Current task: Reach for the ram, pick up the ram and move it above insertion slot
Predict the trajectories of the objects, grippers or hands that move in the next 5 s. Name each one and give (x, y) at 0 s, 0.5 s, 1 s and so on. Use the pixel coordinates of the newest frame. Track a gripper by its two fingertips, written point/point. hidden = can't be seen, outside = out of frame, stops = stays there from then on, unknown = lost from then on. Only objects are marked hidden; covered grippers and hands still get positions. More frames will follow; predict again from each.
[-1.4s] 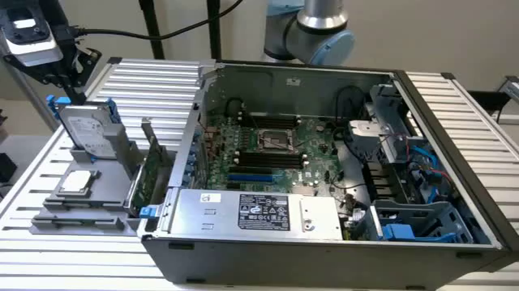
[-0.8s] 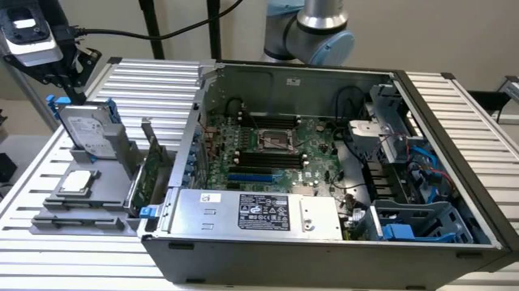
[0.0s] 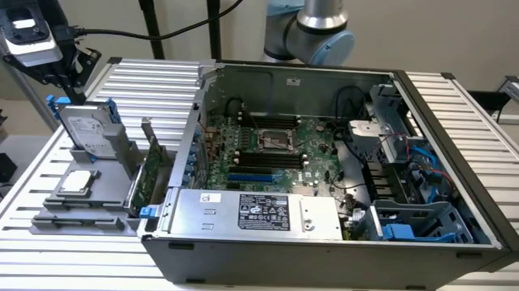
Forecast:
gripper: (83, 102)/(83, 102) (80, 108)/(79, 108) (74, 117)/(73, 117) (68, 127)/(67, 127) (61, 139)/(61, 139) (54, 151)/(54, 151) (50, 158)/(49, 158) stops

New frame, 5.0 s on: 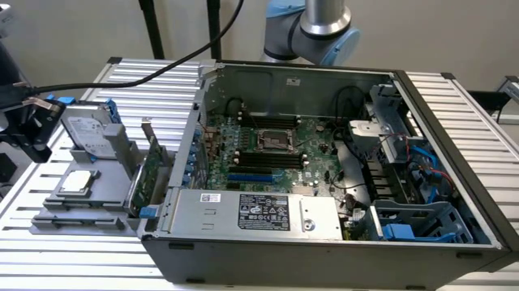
gripper: (50, 159)/(50, 159) (51, 160)/(50, 160) (51, 161)/(51, 161) (51, 162)/(51, 162) (52, 163)/(51, 164) (52, 164)/(52, 165) (53, 166)/(52, 166) (53, 167)/(53, 167) (54, 168)/(54, 168) stops

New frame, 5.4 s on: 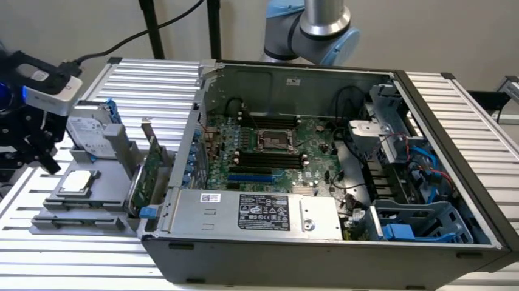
gripper: (58, 171)/(57, 171) (59, 172)/(58, 172) (59, 173)/(59, 173) (60, 174)/(60, 174) (61, 175)/(60, 175) (61, 176)/(60, 177) (60, 178)/(60, 178) (60, 182)/(60, 182) (62, 178)/(57, 188) (64, 179)/(56, 194) (65, 184)/(57, 199)

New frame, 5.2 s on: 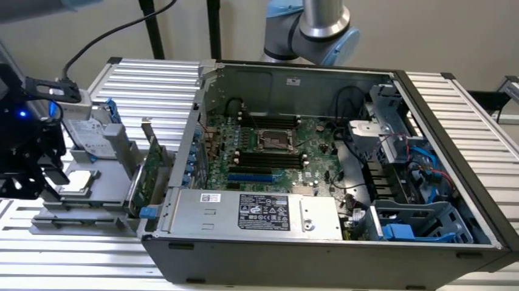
gripper: (66, 186)/(58, 201) (67, 191)/(59, 207) (68, 196)/(61, 211) (70, 200)/(63, 215) (72, 203)/(65, 219) (74, 207)/(67, 222) (76, 210)/(69, 225) (78, 213)/(71, 228) (79, 215)/(73, 230) (81, 218)/(74, 233) (83, 219)/(77, 233)

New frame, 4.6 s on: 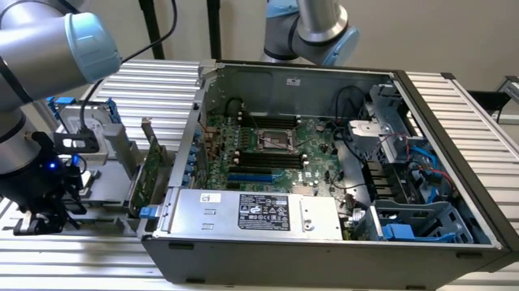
green RAM stick: (77, 221) (77, 221) (77, 221) (77, 221) (77, 221) (77, 221) (76, 220) (76, 219) (75, 218) (70, 214) (64, 208)
gripper: (81, 218)/(75, 233) (83, 219)/(77, 233) (85, 220)/(78, 234) (85, 220)/(78, 234) (84, 221)/(80, 231) (83, 224)/(81, 228) (83, 225)/(82, 227) (83, 225)/(82, 227) (81, 223)/(80, 225) (78, 219)/(77, 221) (73, 212)/(72, 214)

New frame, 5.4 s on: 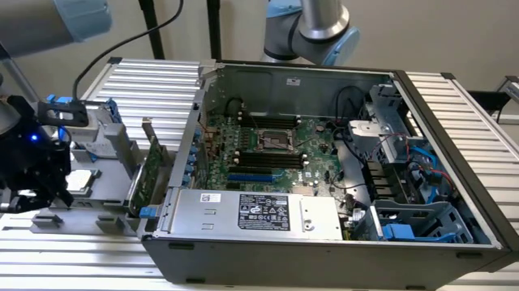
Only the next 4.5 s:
green RAM stick: (59, 203) (55, 195) (51, 186) (48, 177) (52, 167) (55, 156) (58, 145) (67, 135) (78, 124) (95, 120)
gripper: (69, 205)/(68, 208) (65, 197)/(64, 200) (62, 189)/(61, 191) (60, 179)/(58, 181) (59, 168)/(58, 171) (64, 157)/(63, 159) (74, 145)/(73, 147) (86, 133)/(85, 135) (100, 122)/(99, 125) (118, 117)/(117, 119)

